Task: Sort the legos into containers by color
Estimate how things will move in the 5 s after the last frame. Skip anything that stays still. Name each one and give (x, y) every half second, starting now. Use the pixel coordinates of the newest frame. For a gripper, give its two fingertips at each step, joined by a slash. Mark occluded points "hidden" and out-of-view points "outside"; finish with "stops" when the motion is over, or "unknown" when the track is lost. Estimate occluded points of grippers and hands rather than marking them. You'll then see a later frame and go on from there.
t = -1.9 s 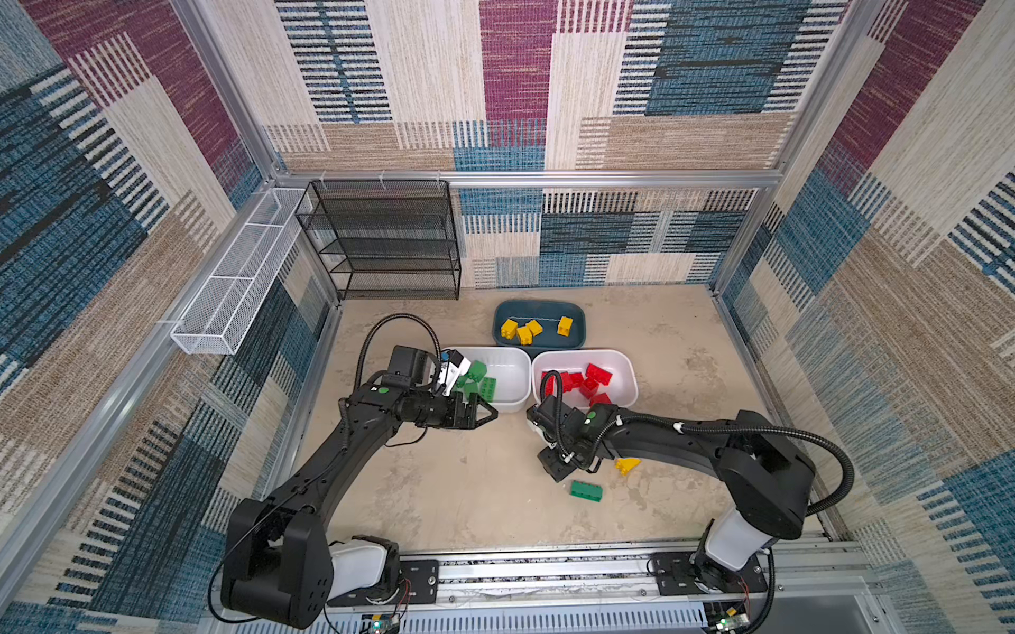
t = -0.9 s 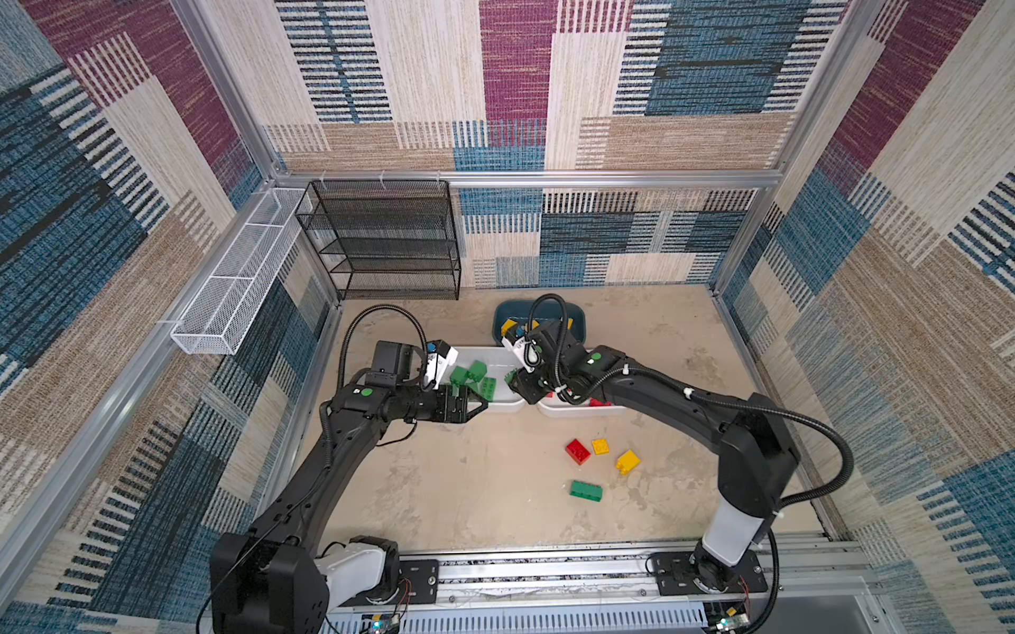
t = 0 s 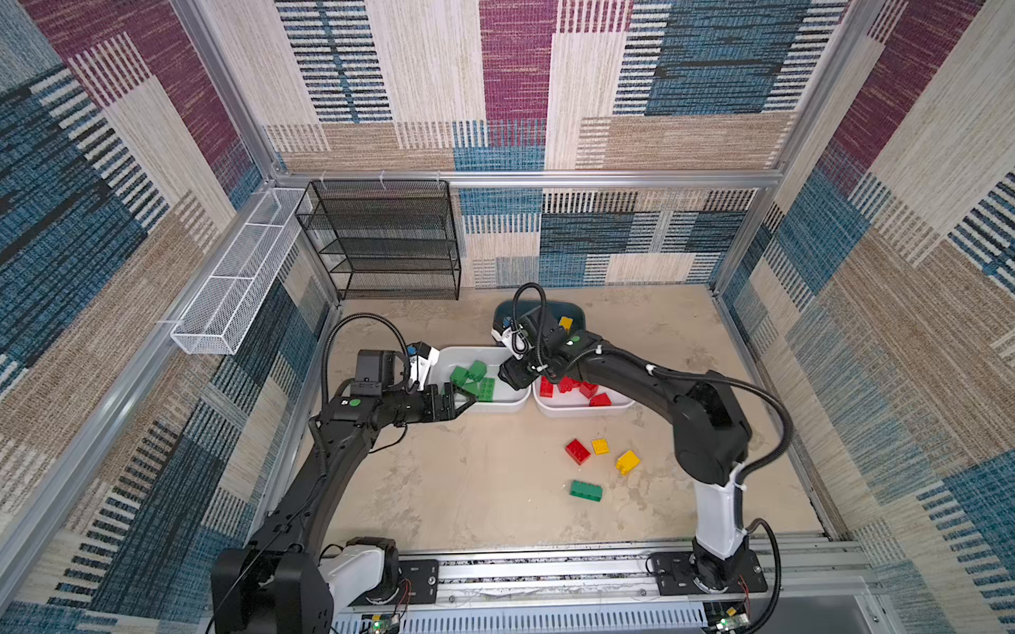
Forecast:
red lego brick: (577, 450) hidden hidden hidden hidden hidden hidden hidden hidden (612, 396) (612, 396)
robot's right gripper: (500, 377)/(517, 362) (558, 447)/(580, 435) (567, 459)/(587, 448) (568, 440)/(579, 434) (593, 380)/(604, 374) (602, 394)/(612, 388) (596, 386)/(617, 373) (559, 454)/(581, 429) (576, 491)/(585, 459) (589, 501)/(593, 479) (583, 488)/(585, 478)

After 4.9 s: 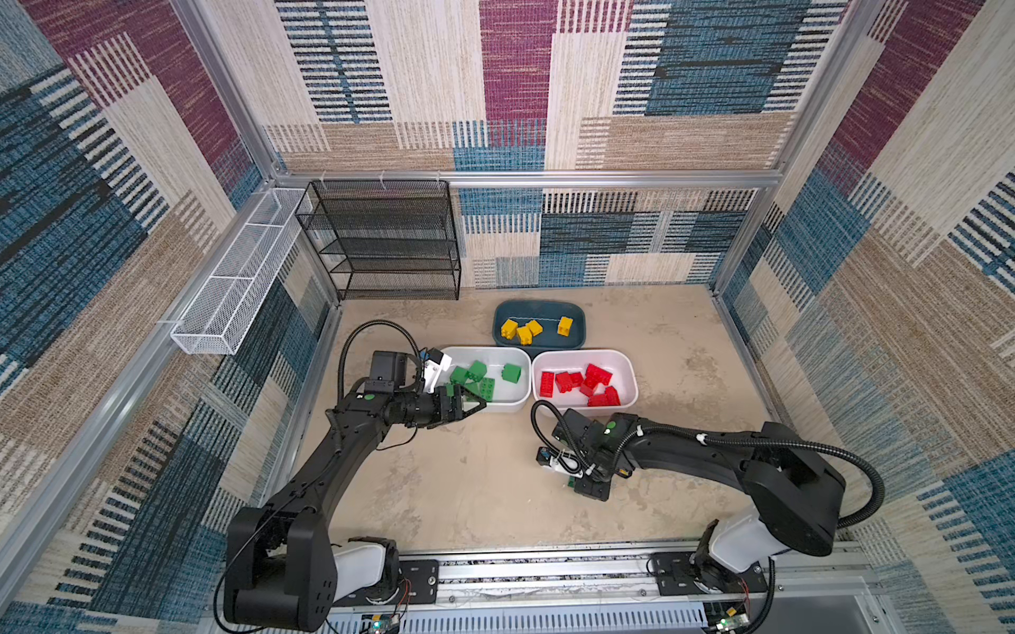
long green lego brick: (584, 485) (550, 409) (523, 392) (508, 385) stops
robot's right gripper: (585, 489)/(586, 480) (552, 416)/(556, 406) (512, 380)/(515, 371) (511, 392)/(520, 372) (551, 388)/(572, 365) (583, 432)/(612, 427) (590, 450)/(612, 447) (593, 449)/(610, 446) (587, 426)/(601, 424) (569, 336)/(581, 335) (543, 316)/(554, 314)

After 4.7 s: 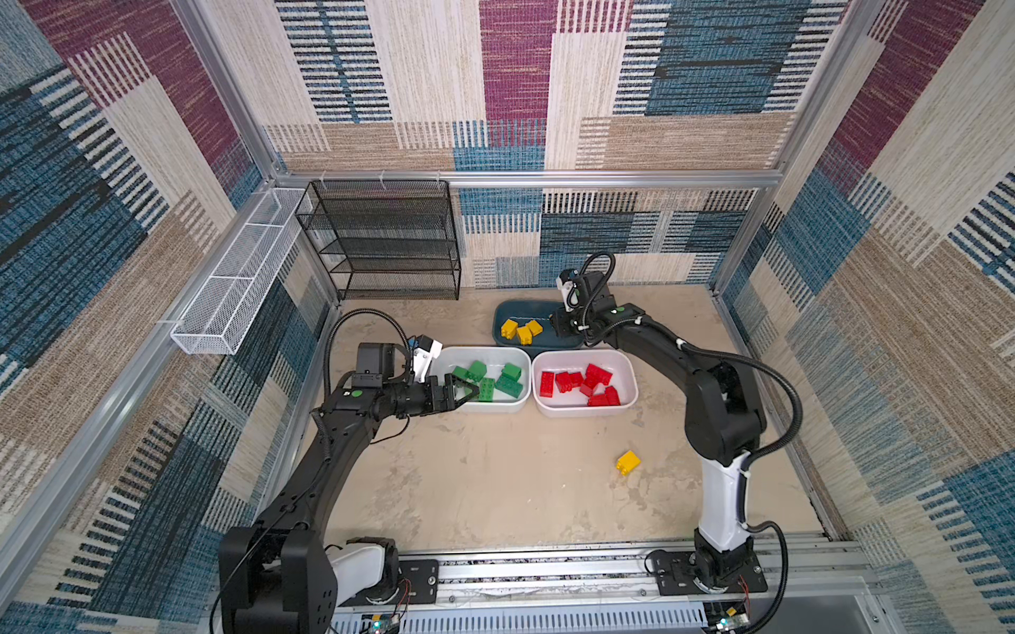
larger yellow lego brick: (628, 461) (628, 461) (628, 461) (628, 461) (628, 461) (628, 461) hidden hidden hidden hidden (549, 339)
robot's right gripper: (552, 320)/(563, 318) (539, 317)/(558, 314) (577, 350)/(604, 346) (609, 429)/(645, 435) (611, 454)/(641, 475) (621, 459)/(639, 473) (616, 435)/(629, 442) (585, 347)/(598, 348) (558, 330)/(570, 328) (551, 328)/(571, 325) (589, 315)/(626, 312)

